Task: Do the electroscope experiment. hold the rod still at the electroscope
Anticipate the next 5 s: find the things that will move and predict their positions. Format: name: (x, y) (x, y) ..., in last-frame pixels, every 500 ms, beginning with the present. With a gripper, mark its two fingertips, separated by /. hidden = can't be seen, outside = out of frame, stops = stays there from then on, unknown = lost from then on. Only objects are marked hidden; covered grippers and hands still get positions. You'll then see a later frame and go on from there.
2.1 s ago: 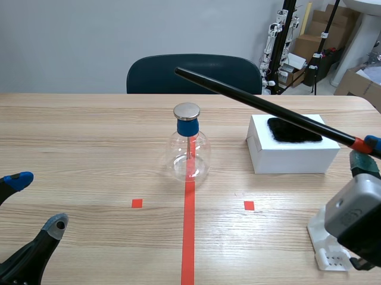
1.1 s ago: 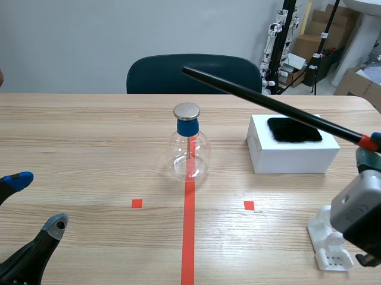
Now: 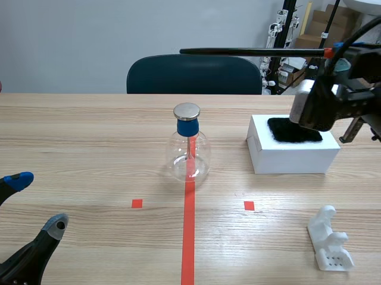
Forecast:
black rod with red band: (260, 52) (236, 83) (243, 90) (243, 90) (243, 90) (243, 90) (243, 90) (242, 90) (242, 90) (242, 90) (246, 86)
robot's right gripper: (332, 56)/(336, 47) (303, 75)/(305, 68) (307, 81)/(308, 74) stops

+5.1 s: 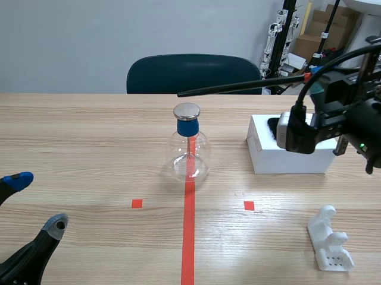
black rod with red band: (247, 85) (254, 52) (251, 151) (236, 187) (227, 204) (223, 207) (223, 207) (223, 207) (223, 207) (223, 205) (223, 202)
robot's right gripper: (313, 77)/(315, 70) (366, 62)/(377, 51) (368, 171)/(378, 162) (347, 210)/(355, 202) (335, 221)/(342, 212) (333, 224)/(339, 215) (333, 224)/(339, 215) (333, 224)/(339, 215) (333, 224)/(339, 215) (333, 224)/(339, 215) (332, 218)/(338, 209)

